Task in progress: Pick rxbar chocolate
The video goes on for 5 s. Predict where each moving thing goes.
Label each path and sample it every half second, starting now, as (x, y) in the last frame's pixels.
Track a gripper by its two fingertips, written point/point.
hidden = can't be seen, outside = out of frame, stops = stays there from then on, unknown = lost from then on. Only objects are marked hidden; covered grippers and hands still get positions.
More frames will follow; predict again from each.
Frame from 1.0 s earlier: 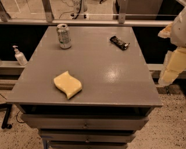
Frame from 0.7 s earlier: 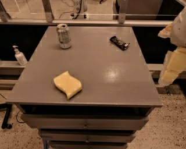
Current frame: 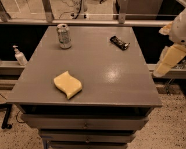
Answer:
black chocolate rxbar: (119, 43) (119, 43) (119, 43) (119, 43) (119, 43) (119, 43) (119, 43) (119, 44) (118, 44) (118, 44) (115, 41)
robot gripper: (156, 75)/(160, 31) (147, 63)/(158, 28) (139, 57)/(153, 29) (131, 54)/(147, 32) (124, 50)/(141, 34) (120, 50)/(136, 36) (116, 49)/(130, 37) (118, 47)/(125, 40) (119, 47)/(123, 42) (118, 45)/(121, 41) (116, 42)/(118, 39)

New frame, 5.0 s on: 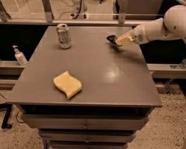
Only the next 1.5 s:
black chocolate rxbar: (115, 41) (113, 42) (111, 40) (107, 37)
robot gripper: (116, 42)/(118, 39) (115, 40)/(116, 37) (113, 35)/(114, 32) (110, 29)/(112, 26)

